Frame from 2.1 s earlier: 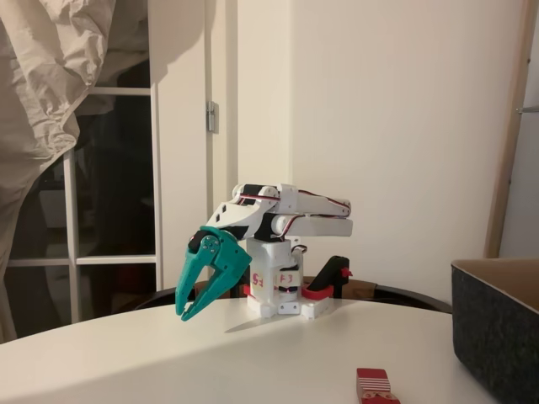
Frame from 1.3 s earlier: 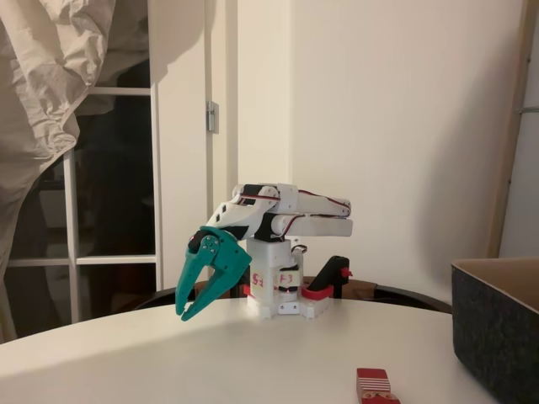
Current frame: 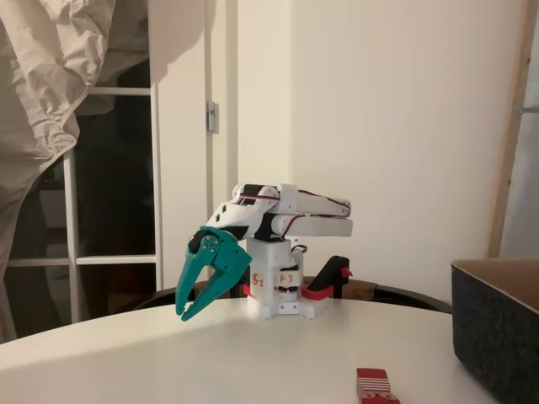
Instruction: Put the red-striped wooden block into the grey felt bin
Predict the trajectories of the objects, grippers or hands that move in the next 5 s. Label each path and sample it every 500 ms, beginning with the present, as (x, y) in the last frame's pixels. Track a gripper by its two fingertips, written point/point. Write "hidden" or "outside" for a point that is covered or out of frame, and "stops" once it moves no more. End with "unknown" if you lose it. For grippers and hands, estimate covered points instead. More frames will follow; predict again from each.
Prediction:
gripper: (147, 257)/(147, 258) (147, 257)/(147, 258) (147, 257)/(147, 257) (142, 195)/(142, 195) (165, 64)/(162, 70) outside outside/(121, 4) (268, 144)/(242, 154) (363, 244)/(326, 247) (433, 304)/(400, 312) (465, 372)/(439, 386)

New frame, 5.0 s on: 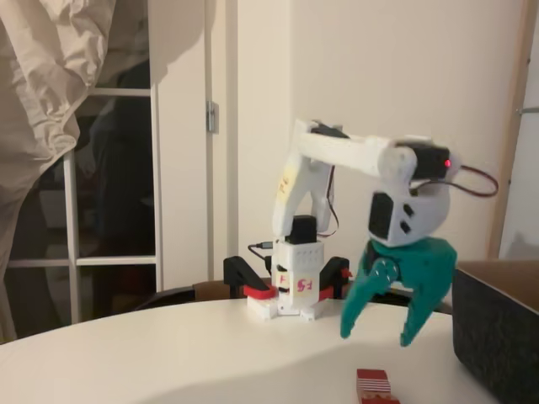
red-striped wooden block: (376, 391) (376, 391) (376, 391) (373, 391) (373, 391) (372, 391) (370, 377) (366, 341) (362, 306) (362, 242) (392, 208)
gripper: (465, 372)/(439, 386) outside outside outside outside outside outside outside (412, 326)/(393, 329) (404, 228)/(385, 231) (442, 166)/(425, 167)

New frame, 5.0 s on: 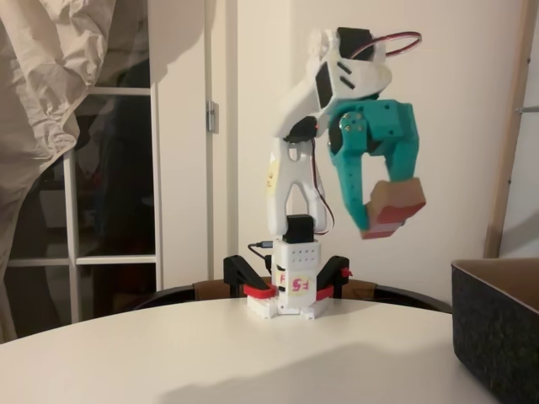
red-striped wooden block: (392, 208) (458, 185) (510, 167) hidden hidden hidden hidden hidden hidden hidden hidden
gripper: (442, 166)/(425, 167) (512, 121)/(501, 120) outside outside outside outside outside outside (383, 140)/(352, 147) (98, 150)/(90, 164) (93, 124)/(96, 139)

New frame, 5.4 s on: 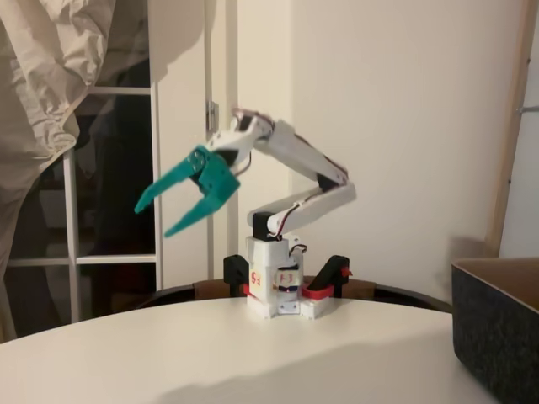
gripper: (129, 160)/(130, 173) (138, 211)/(138, 222) (139, 241)/(139, 251) (140, 248)/(141, 259) (145, 257)/(146, 263) (147, 257)/(147, 258) stops

